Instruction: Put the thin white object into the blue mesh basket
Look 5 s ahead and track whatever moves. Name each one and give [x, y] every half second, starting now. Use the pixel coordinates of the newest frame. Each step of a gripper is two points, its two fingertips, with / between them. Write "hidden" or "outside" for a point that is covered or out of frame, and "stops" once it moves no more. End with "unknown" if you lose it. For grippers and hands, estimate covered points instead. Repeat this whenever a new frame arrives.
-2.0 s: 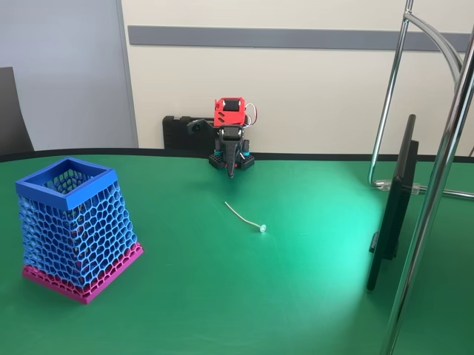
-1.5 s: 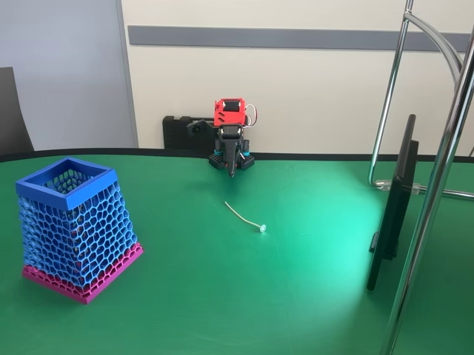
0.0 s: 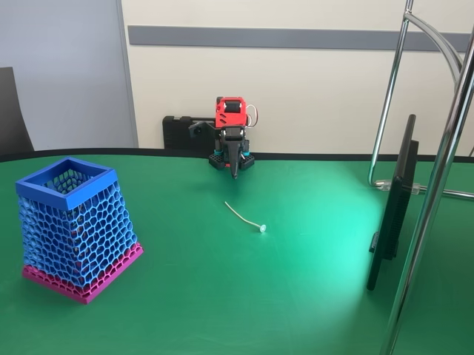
gripper: [234, 180]/[234, 180] [237, 180]/[237, 180] [249, 184]/[249, 184] [254, 197]/[252, 197] [261, 211]/[255, 213] [263, 219]/[257, 221] [263, 220]/[258, 223] [262, 222]/[256, 225] [260, 225]/[253, 229] stops

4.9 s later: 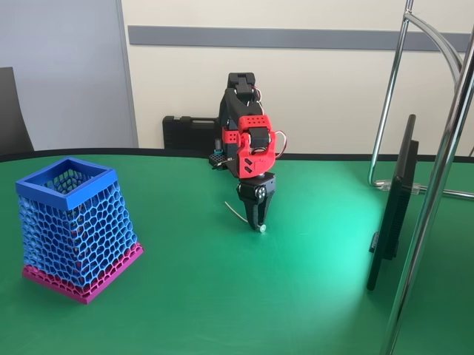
thin white wick with round metal base: [245, 219] [245, 219] [244, 219] [244, 220] [230, 212] [201, 192] [166, 159] [130, 126] [107, 119] [93, 129] [85, 141]
gripper: [260, 228]/[255, 231] [260, 227]/[257, 229] [260, 227]/[258, 228] [260, 227]/[258, 228] [248, 217]/[247, 218] [221, 196]/[220, 196] [191, 157]/[190, 156] [147, 110]/[146, 109] [124, 121]/[123, 119] [105, 125]/[104, 123] [86, 129]/[85, 128]

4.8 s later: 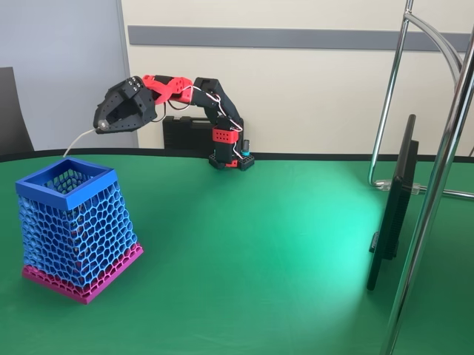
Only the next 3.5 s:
thin white wick with round metal base: [84, 135] [85, 149] [86, 163] hidden hidden hidden hidden hidden
gripper: [92, 128]/[91, 127] [78, 141]/[76, 138] [83, 153]/[53, 130] [116, 141]/[80, 119] [172, 145]/[137, 129] [223, 162]/[205, 154] [231, 170]/[229, 166] [235, 167]/[235, 167]

